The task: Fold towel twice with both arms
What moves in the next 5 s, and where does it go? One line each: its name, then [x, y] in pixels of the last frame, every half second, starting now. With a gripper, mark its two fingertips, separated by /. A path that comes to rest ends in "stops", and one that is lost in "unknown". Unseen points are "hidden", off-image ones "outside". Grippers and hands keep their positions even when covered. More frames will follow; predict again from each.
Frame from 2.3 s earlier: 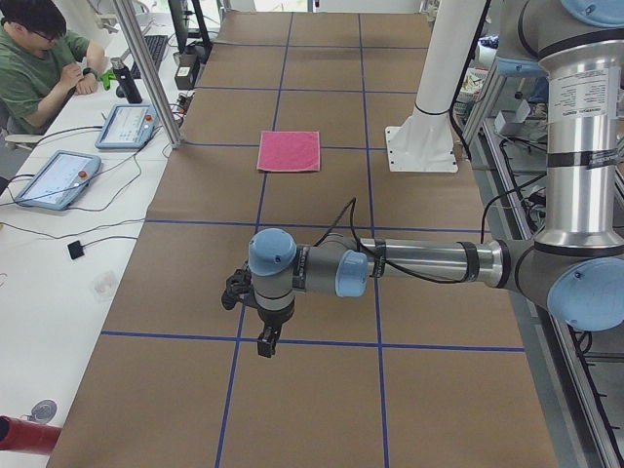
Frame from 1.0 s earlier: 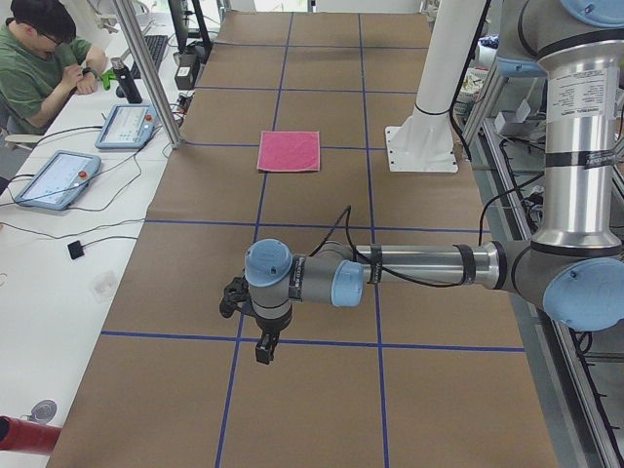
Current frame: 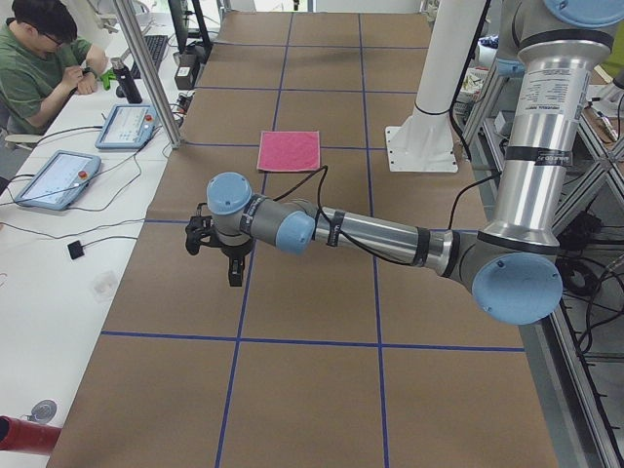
robot's left gripper: [239, 281]/[243, 250] [257, 238]/[255, 210] [273, 197]/[268, 173] [301, 172]/[294, 149] [315, 159]/[309, 138] [313, 164]/[307, 144] [316, 168]/[311, 149] [316, 169]/[311, 152] [316, 171]/[311, 154] [315, 170]/[312, 157] [315, 165]/[313, 160]
robot's right gripper: [296, 10]/[297, 5] [282, 22]/[288, 17] [280, 36]/[286, 31] [283, 51]/[289, 49] [289, 62]/[295, 61] [292, 67]/[297, 66] stops

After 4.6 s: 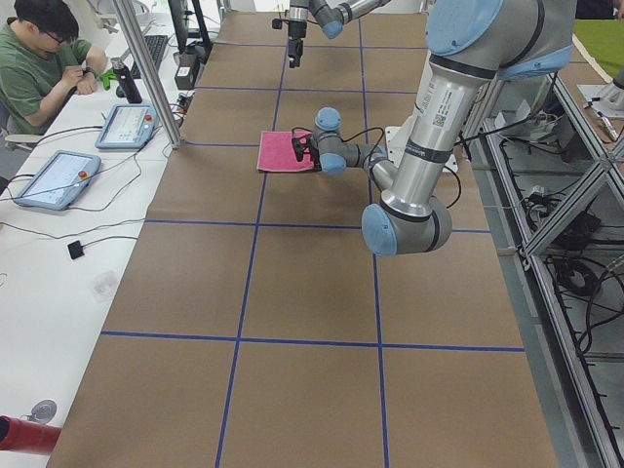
robot's right gripper: [292, 68]/[297, 67] [292, 68]/[297, 67] [295, 75]/[299, 73] [301, 93]/[304, 91] [300, 115]/[304, 111] [307, 126]/[310, 121] [307, 129]/[310, 124] [308, 132]/[311, 128] stops

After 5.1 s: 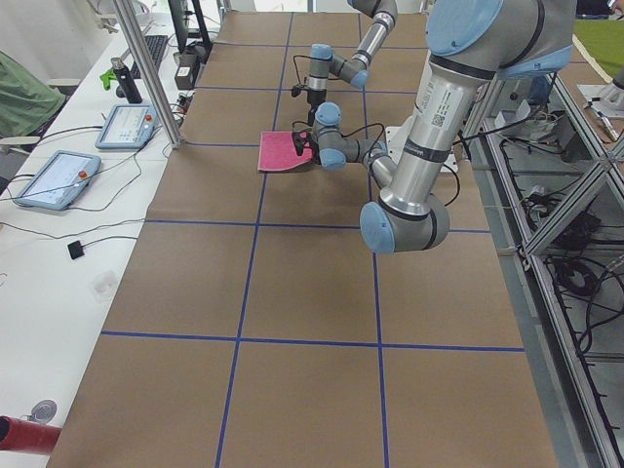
pink and grey towel: [289, 150] [289, 150] [289, 150] [289, 150] [288, 149] [287, 148] [284, 149] [281, 149] [278, 149] stops
robot's left gripper: [314, 158]/[314, 157] [314, 158]/[314, 157] [314, 157]/[314, 157] [314, 157]/[314, 157] [313, 155]/[313, 154] [310, 149]/[310, 148] [308, 149]/[308, 148] [299, 147]/[299, 147] [295, 148]/[294, 148] [291, 148]/[291, 148] [285, 150]/[285, 150]
robot's right gripper: [311, 135]/[314, 130] [311, 135]/[314, 131] [312, 135]/[314, 131] [313, 134]/[313, 134] [313, 133]/[313, 133] [312, 131]/[312, 131] [305, 124]/[305, 124] [301, 120]/[301, 120] [295, 116]/[295, 116] [286, 116]/[286, 116] [280, 116]/[280, 116]

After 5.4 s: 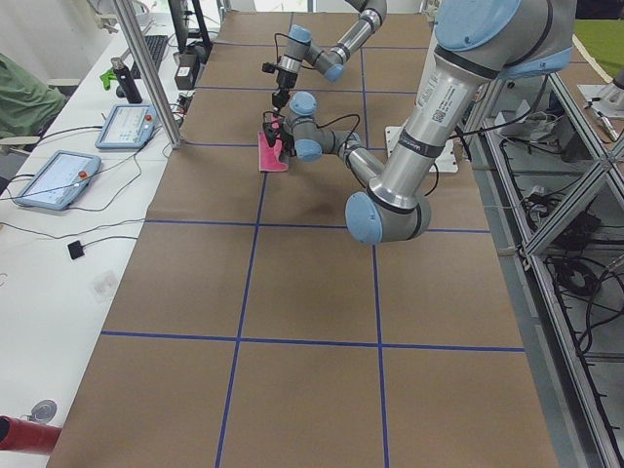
robot's left gripper: [283, 150]/[283, 150] [278, 151]/[277, 150] [273, 151]/[273, 150] [273, 152]/[272, 151] [273, 152]/[272, 152] [273, 154]/[273, 154] [273, 154]/[273, 154] [273, 157]/[273, 156] [273, 158]/[272, 158] [273, 158]/[273, 158] [275, 162]/[270, 148]
robot's right gripper: [275, 116]/[275, 116] [271, 119]/[271, 119] [269, 120]/[269, 120] [268, 122]/[268, 122] stops

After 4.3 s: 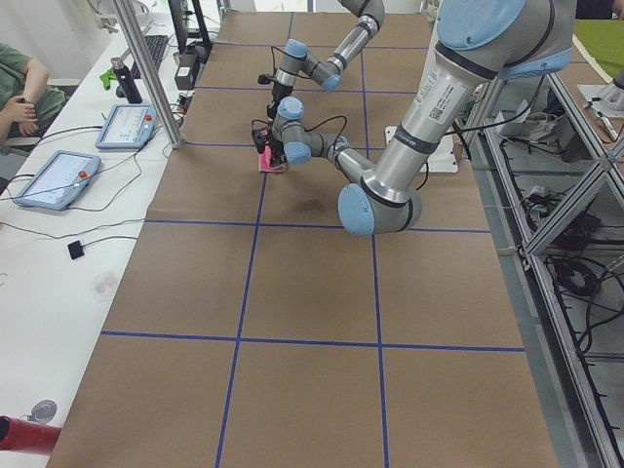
robot's left gripper: [273, 158]/[273, 158] [274, 160]/[271, 153] [274, 162]/[267, 142] [270, 161]/[263, 141] [268, 158]/[260, 138] [265, 157]/[258, 137] stops
robot's right gripper: [269, 126]/[270, 126] [268, 127]/[270, 126] [264, 124]/[273, 122] [263, 123]/[273, 121] [268, 124]/[277, 122] [274, 126]/[284, 122] [275, 127]/[284, 122] [276, 128]/[282, 124] [274, 130]/[281, 126] [273, 131]/[278, 128] [274, 129]/[275, 128]

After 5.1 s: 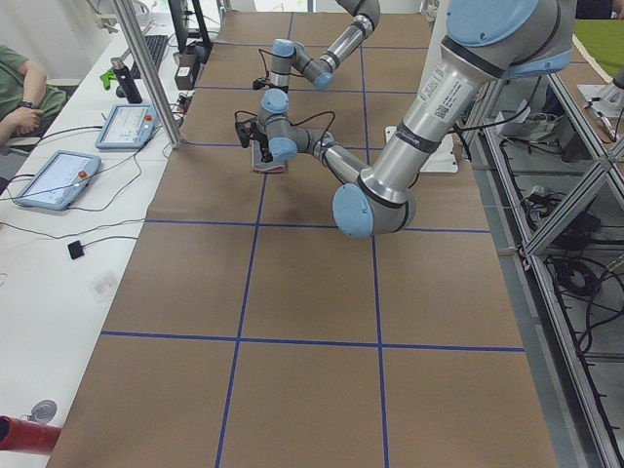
pink and grey towel: [269, 152] [273, 147] [286, 141] [300, 135] [316, 133] [333, 138] [333, 140] stops
robot's left gripper: [263, 159]/[255, 139] [260, 159]/[252, 138] [260, 159]/[252, 138] [259, 159]/[250, 138] [258, 160]/[249, 140] [256, 162]/[247, 142] [256, 161]/[248, 141] [271, 149]/[264, 128] [292, 151]/[292, 130] [301, 155]/[303, 137] [301, 152]/[303, 137]
robot's right gripper: [274, 128]/[274, 128] [278, 122]/[278, 122] [287, 108]/[287, 108] [300, 101]/[300, 101] [329, 114]/[329, 114] [347, 125]/[348, 125] [341, 124]/[345, 122] [309, 104]/[317, 103] [289, 87]/[296, 86] [282, 85]/[289, 83] [281, 85]/[288, 84]

